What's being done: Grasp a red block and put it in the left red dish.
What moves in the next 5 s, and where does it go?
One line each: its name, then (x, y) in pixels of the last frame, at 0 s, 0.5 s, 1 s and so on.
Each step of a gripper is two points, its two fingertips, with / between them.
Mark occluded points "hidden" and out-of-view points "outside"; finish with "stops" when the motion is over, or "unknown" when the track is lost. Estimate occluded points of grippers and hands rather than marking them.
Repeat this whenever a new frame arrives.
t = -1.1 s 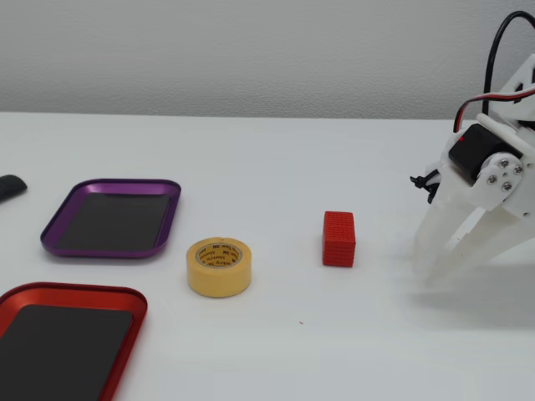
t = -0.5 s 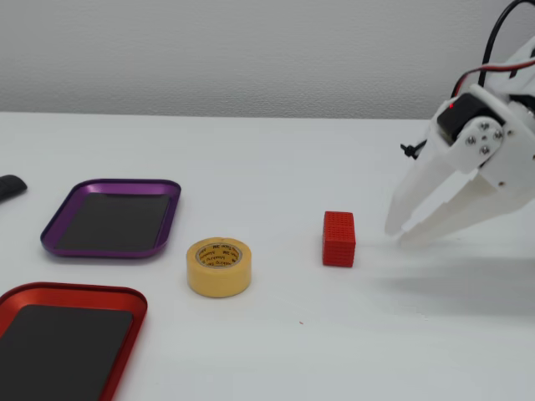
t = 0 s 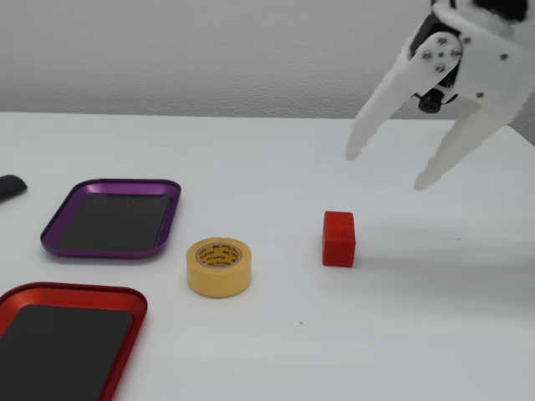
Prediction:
red block: (339, 239) (339, 239) (350, 239) (362, 239) (359, 196) (347, 124) (240, 196) (97, 273) (48, 318) (34, 353) (22, 365)
white robot gripper: (350, 159)/(418, 188) (307, 195)/(405, 216) (322, 220)/(399, 232) (337, 244)/(393, 247) (338, 205)/(381, 220) (331, 124)/(367, 164) (218, 201)/(255, 240) (63, 278)/(112, 312) (13, 317)/(69, 346) (38, 305)/(104, 331) (161, 200)/(227, 232)

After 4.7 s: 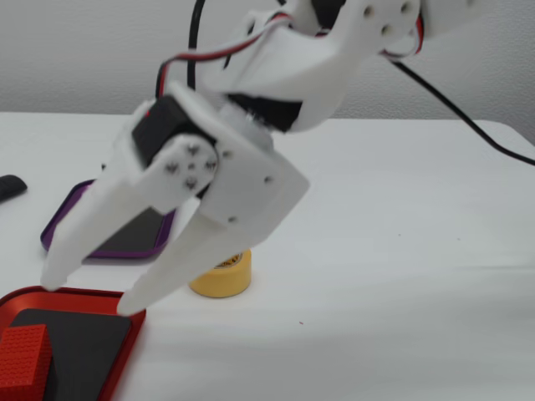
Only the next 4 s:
white robot gripper: (50, 287)/(123, 313) (235, 141)/(296, 178) (321, 169)/(367, 204) (362, 223)/(401, 253) (379, 246)/(414, 272) (405, 261)/(427, 279) (426, 273)/(436, 285) stops

